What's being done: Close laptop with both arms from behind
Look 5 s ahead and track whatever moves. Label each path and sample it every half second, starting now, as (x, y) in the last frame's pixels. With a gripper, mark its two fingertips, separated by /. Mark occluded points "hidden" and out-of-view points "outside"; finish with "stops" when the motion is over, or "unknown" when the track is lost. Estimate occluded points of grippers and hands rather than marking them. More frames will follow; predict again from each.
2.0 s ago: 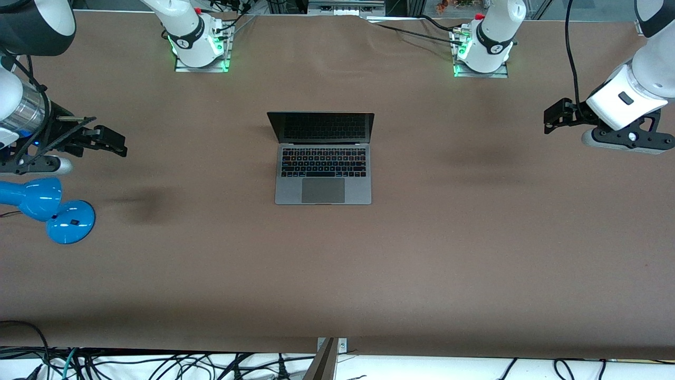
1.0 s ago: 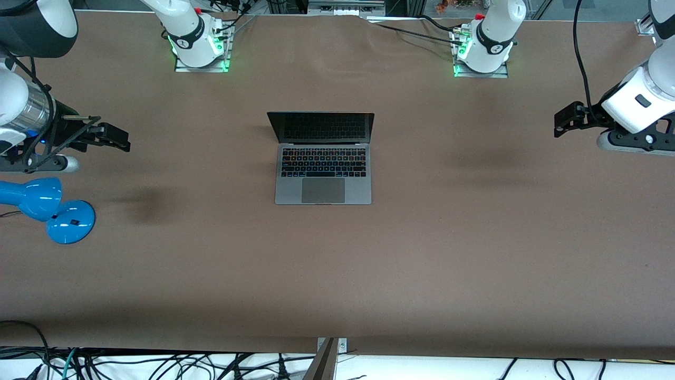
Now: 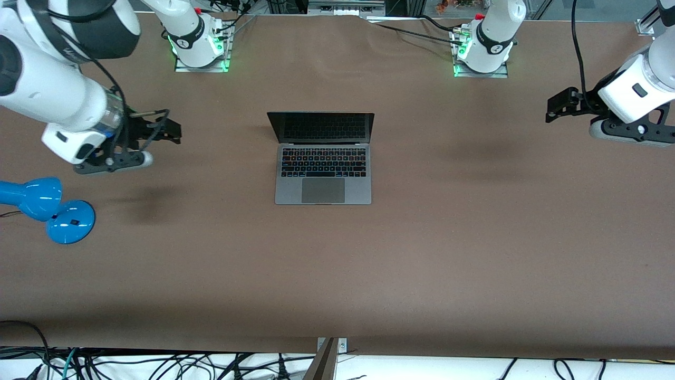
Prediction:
grey laptop: (323, 158) (323, 158) (323, 158) (323, 158) (323, 158) (323, 158) (323, 158) (323, 161) (323, 166) (323, 172) (323, 173)
robot's left gripper: (549, 119)/(591, 124) (503, 112)/(543, 115) (432, 107)/(468, 106) (382, 91)/(416, 87) (354, 91)/(373, 86) (364, 92)/(364, 92) (360, 104)/(360, 104) (363, 113)/(363, 112) (366, 121)/(366, 121) (367, 131)/(367, 131) (367, 146)/(368, 146)
robot's right gripper: (138, 146)/(176, 141) (189, 137)/(225, 132) (235, 117)/(268, 118) (266, 102)/(290, 103) (278, 88)/(283, 88) (278, 84)/(278, 84) (286, 99)/(286, 99) (288, 108)/(288, 108) (288, 123)/(288, 123) (283, 138)/(283, 138) (279, 147)/(279, 147)

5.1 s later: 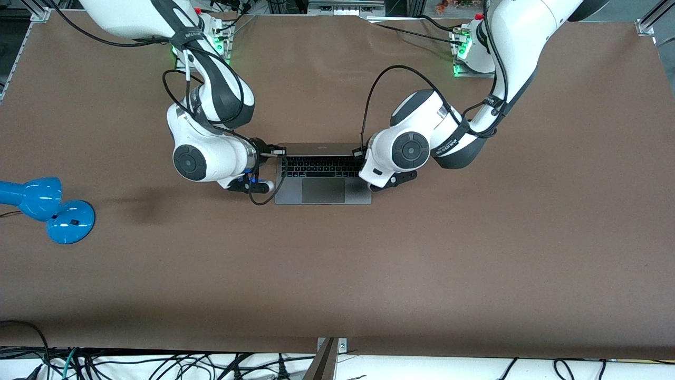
robot's left gripper: (368, 148)/(369, 148) (373, 160)/(373, 160) (370, 171)/(370, 171) (369, 181)/(370, 181) (368, 187)/(368, 187) (369, 190)/(369, 190) (368, 190)/(369, 190) (368, 192)/(369, 191) (361, 200)/(379, 193) (376, 194)/(405, 184) (406, 179)/(439, 172)
robot's right gripper: (279, 149)/(279, 149) (280, 162)/(280, 162) (282, 173)/(282, 173) (282, 183)/(283, 183) (284, 188)/(284, 188) (285, 191)/(285, 191) (285, 193)/(285, 193) (285, 193)/(285, 193) (268, 202)/(284, 201) (242, 204)/(271, 198) (179, 179)/(215, 177)

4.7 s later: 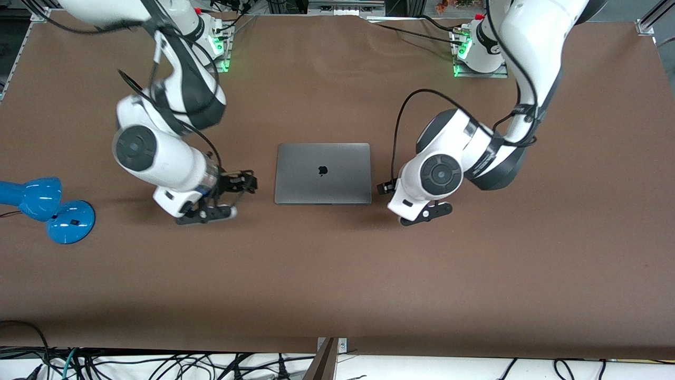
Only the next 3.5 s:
robot's left gripper: (387, 188)/(417, 179) (423, 167)/(459, 161) (472, 133)/(511, 131) (503, 108)/(542, 110) (523, 98)/(566, 101) (537, 100)/(581, 103) (539, 103)/(582, 105) (537, 105)/(582, 109)
robot's right gripper: (219, 195)/(251, 190) (149, 170)/(187, 170) (108, 148)/(147, 150) (73, 136)/(113, 139) stops

